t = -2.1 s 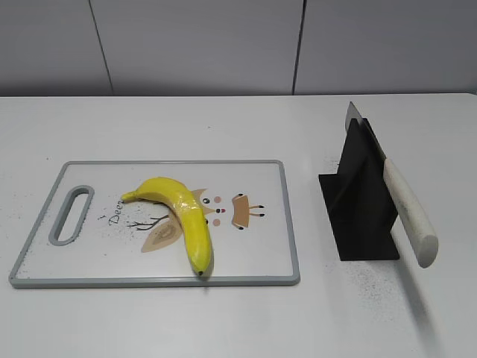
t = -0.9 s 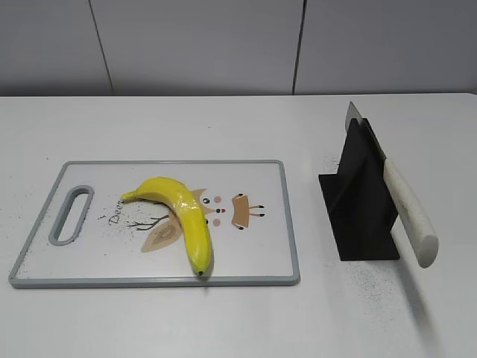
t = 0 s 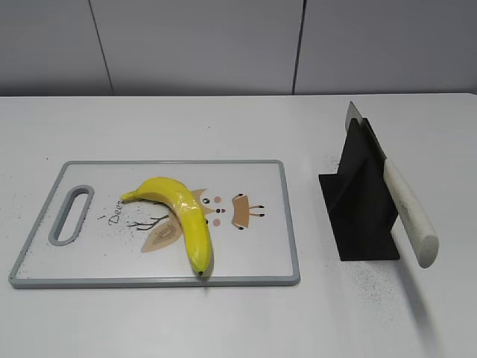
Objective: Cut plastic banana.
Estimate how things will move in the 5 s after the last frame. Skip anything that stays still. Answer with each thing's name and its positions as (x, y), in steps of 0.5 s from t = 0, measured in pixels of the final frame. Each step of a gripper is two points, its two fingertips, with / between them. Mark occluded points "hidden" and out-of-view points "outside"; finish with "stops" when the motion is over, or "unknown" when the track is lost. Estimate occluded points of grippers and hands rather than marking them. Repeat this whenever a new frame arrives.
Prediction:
white-handled kitchen knife: (392, 185) (392, 185) (392, 185) (392, 182) (398, 158) (408, 103) (414, 65) (372, 72) (306, 93) (244, 112) (202, 117)
robot's left gripper: outside outside outside outside outside outside outside outside outside (2, 68)/(13, 115) (94, 103)/(87, 147)
robot's right gripper: outside outside (430, 218)/outside (400, 246)/(423, 247) (397, 223)/(413, 224) (433, 141)/(450, 142) (453, 97)/(470, 98) (451, 92)/(468, 92) (403, 103)/(412, 97) (336, 130)/(337, 120) (283, 121)/(281, 112)

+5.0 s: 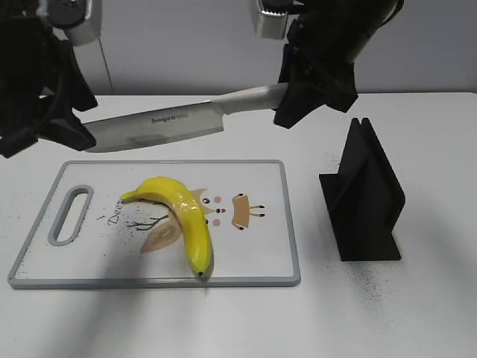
white-handled kitchen knife: (202, 117) (197, 114) (199, 137) (206, 181) (209, 177) (204, 132) (207, 133) (219, 136) (257, 100) (310, 44) (363, 14)
robot's left gripper: (91, 99)/(85, 145) (106, 130)/(104, 138) (114, 155)/(114, 155) (139, 232)/(139, 232) (133, 207)/(133, 207) (121, 161)/(121, 161) (121, 145)/(115, 181) (122, 117)/(118, 166) (42, 70)/(63, 113) outside outside
robot's right gripper: (284, 121)/(282, 112) (276, 119)/(273, 109) (275, 145)/(273, 136) (283, 215)/(281, 206) (284, 185)/(282, 176) (287, 140)/(285, 130) (288, 139)/(286, 130) (292, 137)/(291, 128) (294, 104)/(298, 96) (304, 60)/(315, 56) (403, 28)/(420, 26)

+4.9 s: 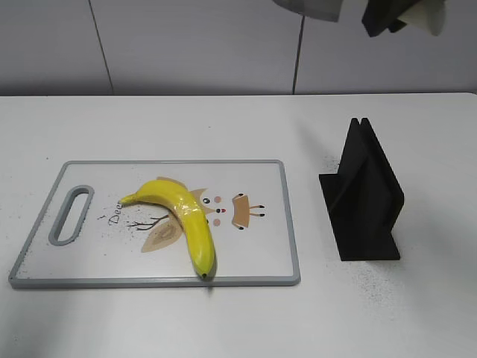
white-handled kitchen knife: (350, 2) (403, 55) (444, 106) (434, 131) (418, 149) (404, 165) (394, 185) stops
robot's right gripper: (372, 23)/(387, 21) (465, 82)/outside (476, 157)/outside (467, 167)/outside (434, 178)/(452, 179) (417, 198)/(433, 198) (402, 204)/(434, 205) (397, 132)/(460, 135) outside outside outside

